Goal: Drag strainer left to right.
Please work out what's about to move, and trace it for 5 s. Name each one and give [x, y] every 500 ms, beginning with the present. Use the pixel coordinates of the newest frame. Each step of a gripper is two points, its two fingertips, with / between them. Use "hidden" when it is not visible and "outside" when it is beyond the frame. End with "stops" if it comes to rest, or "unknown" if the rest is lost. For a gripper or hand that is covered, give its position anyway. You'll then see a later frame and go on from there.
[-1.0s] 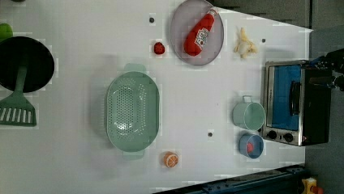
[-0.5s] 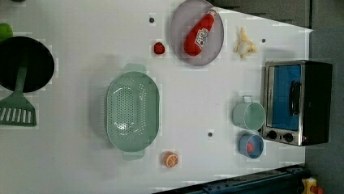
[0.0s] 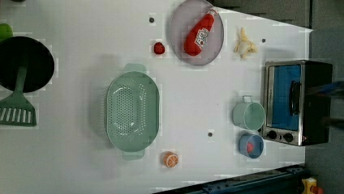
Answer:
green oval strainer: [133, 111] [133, 111] [133, 111] [133, 111] [135, 111] [138, 109] [152, 107] [175, 104] [193, 103] [211, 102] [225, 104]
black robot gripper: [305, 92]/[321, 122] [183, 113]/[201, 142] [152, 106]/[161, 136] [144, 99]/[149, 126] [141, 96]/[143, 120] [143, 91]/[145, 116] [157, 92]/[158, 116] [179, 90]/[180, 114] [196, 89]/[198, 112] [214, 87]/[216, 109] [223, 93]/[226, 114]

